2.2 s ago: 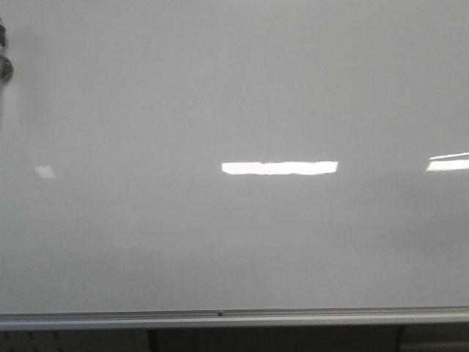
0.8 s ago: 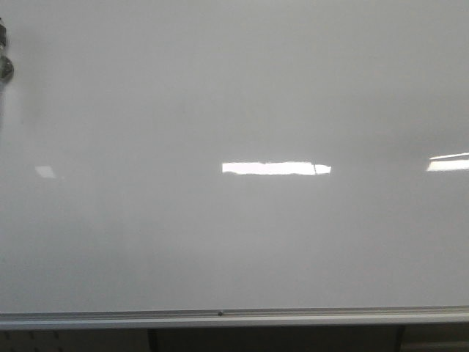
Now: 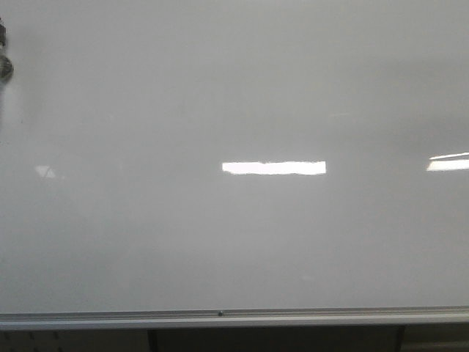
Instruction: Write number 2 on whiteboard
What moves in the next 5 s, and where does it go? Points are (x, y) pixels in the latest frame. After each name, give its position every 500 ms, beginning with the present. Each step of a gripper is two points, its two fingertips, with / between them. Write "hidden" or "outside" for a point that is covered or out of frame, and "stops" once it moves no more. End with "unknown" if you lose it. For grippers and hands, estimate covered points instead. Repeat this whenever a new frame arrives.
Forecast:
white marker with black tip and taped magnet: (1, 63) (1, 63) (1, 63) (1, 63) (2, 63) (2, 61) (2, 60) (18, 29) (80, 11) (142, 12) (144, 11)
left gripper: outside outside outside outside (10, 46)/(12, 90) (15, 57)/(8, 95) (20, 68)/(4, 100) (23, 45)/(14, 73) (86, 38)/(73, 58) (152, 41)/(134, 64) (155, 40)/(137, 63)

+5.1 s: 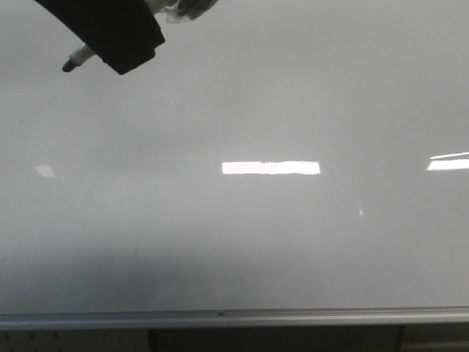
white marker with black tip and taped magnet: (144, 11) (153, 13) (208, 14) (406, 17) (461, 45) (457, 14) (434, 3) (452, 31) (454, 20) (454, 8) (429, 5)
left gripper: (155, 40)/(137, 63) (158, 38)/(139, 62) (163, 32)/(142, 59) outside outside outside outside outside outside outside outside
right gripper: outside outside outside outside outside outside (453, 7)/(450, 0) outside outside (468, 12)/(466, 1) outside

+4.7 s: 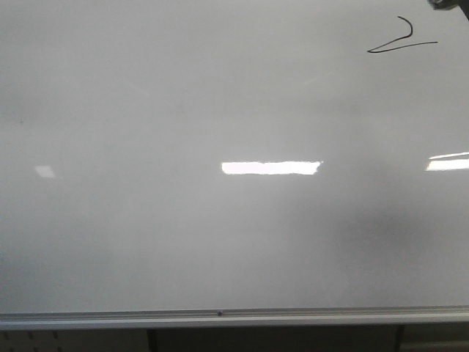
white marker with black tip and taped magnet: (443, 2) (418, 7) (414, 7) (414, 7) (414, 7) (414, 7) (414, 6) hidden hidden hidden hidden
left gripper: outside outside outside outside (376, 18)/(349, 42) (413, 30)/(382, 54) (414, 29)/(383, 53) outside outside outside outside

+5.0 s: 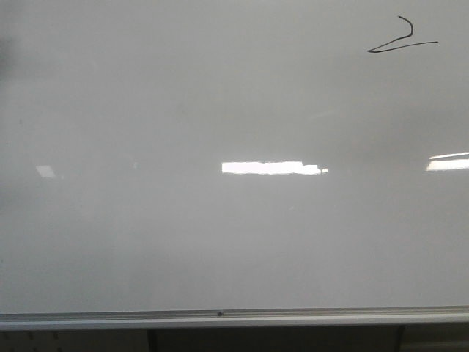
white marker with black tip and taped magnet: hidden (5, 14) (3, 45) stops
left gripper: outside (22, 28)/(5, 51) (37, 56)/(29, 76) outside outside outside outside outside outside outside outside

